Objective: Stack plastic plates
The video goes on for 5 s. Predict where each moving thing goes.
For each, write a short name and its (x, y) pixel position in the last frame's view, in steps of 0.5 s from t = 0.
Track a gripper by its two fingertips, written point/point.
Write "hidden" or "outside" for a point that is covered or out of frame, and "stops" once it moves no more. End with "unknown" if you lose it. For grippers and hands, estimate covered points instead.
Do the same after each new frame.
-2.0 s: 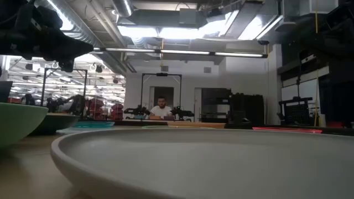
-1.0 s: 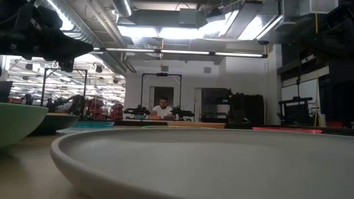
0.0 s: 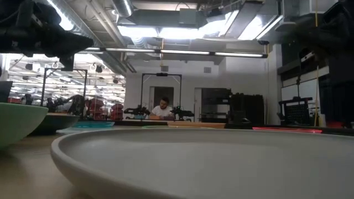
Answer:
robot's left gripper: (93, 42)/(93, 42) (91, 35)/(91, 35) stops
robot's right gripper: (292, 31)/(292, 31) (271, 24)/(271, 24) (234, 21)/(234, 21) (201, 24)/(201, 24) (159, 12)/(159, 12) outside outside (57, 32)/(73, 49) (48, 39)/(67, 55) (29, 78)/(53, 89) (24, 102)/(50, 112)

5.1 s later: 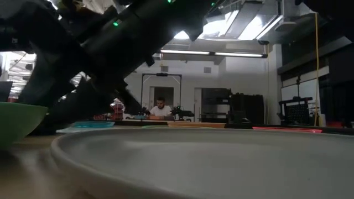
gray plate: (215, 165) (220, 164) (225, 164) stops
light green deep plate: (18, 123) (26, 126) (35, 129) (44, 116) (53, 99) (70, 81) (118, 57) (165, 34) (206, 74) (246, 130) (247, 138)
robot's right gripper: (22, 111)/(48, 120) (28, 115)/(46, 121) (47, 115)/(48, 115) (35, 101)/(36, 101) (54, 51)/(54, 51) (78, 43)/(78, 43) (133, 18)/(134, 18) outside (251, 24)/(251, 24) (260, 76)/(260, 76) (265, 95)/(266, 96)

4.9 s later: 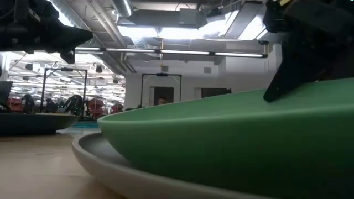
robot's left gripper: (92, 35)/(92, 35) (93, 37)/(93, 36) (95, 42)/(91, 35) (96, 44)/(89, 36) (90, 60)/(83, 52) (75, 52)/(66, 40) (28, 70)/(12, 55) outside outside outside outside
robot's right gripper: (265, 94)/(265, 94) (263, 93)/(267, 95) (249, 78)/(254, 79) (249, 77)/(253, 78) (249, 78)/(253, 78) (250, 79)/(254, 79) (251, 80)/(255, 80) (254, 82)/(257, 83) (253, 82)/(256, 82) (251, 80)/(255, 80) (251, 80)/(255, 80)

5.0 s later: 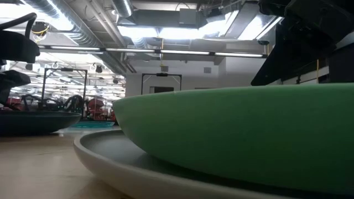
dark teal plate: (33, 122) (39, 116) (46, 105) (59, 91) (97, 73) (153, 53) (243, 51) (263, 62) hidden hidden hidden
robot's left gripper: outside outside (5, 91)/(5, 91) (18, 77)/(18, 77) (43, 56)/(42, 55) (99, 41)/(97, 41) (156, 33)/(153, 33) (179, 62)/(172, 62) (144, 48)/(121, 45) (119, 26)/(107, 21) (136, 43)/(132, 40)
robot's right gripper: (251, 80)/(255, 80) (249, 78)/(253, 80) (249, 78)/(253, 79) (248, 77)/(252, 79) (238, 58)/(241, 63) (233, 21)/(236, 31) (239, 10)/(239, 24) (241, 11)/(240, 25) (240, 11)/(240, 26) (238, 50)/(239, 52) (217, 89)/(218, 83)

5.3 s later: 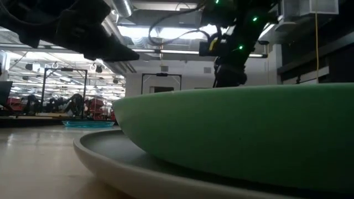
orange plate: hidden hidden hidden hidden hidden hidden hidden hidden (235, 49) (251, 54) hidden
robot's left gripper: (139, 57)/(136, 55) (143, 56)/(139, 53) (138, 63)/(133, 61) (139, 67)/(135, 64) (138, 68)/(134, 65) (138, 68)/(134, 66) (137, 68)/(132, 65) (134, 66)/(129, 63) (134, 66)/(129, 62) stops
robot's right gripper: (211, 96)/(212, 90) (206, 97)/(207, 94) (207, 116)/(207, 112) (203, 124)/(203, 120) (205, 124)/(205, 123) (203, 110)/(203, 110) (202, 76)/(202, 75) (214, 30)/(214, 30) outside outside (276, 10)/(265, 27)

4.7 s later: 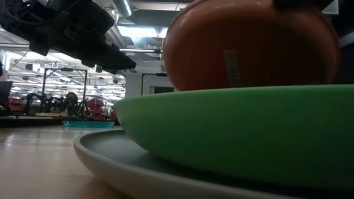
translucent pink plate: hidden hidden hidden hidden hidden hidden hidden hidden hidden (233, 107) (219, 60)
robot's right gripper: (272, 6)/(271, 6) outside/(267, 31) (279, 30)/(268, 46) (284, 67)/(277, 75) (285, 92)/(284, 95) (277, 118)/(279, 116) (275, 125)/(276, 122) (280, 129)/(280, 126) (271, 122)/(271, 122) (240, 89)/(240, 89) (225, 28)/(225, 28)

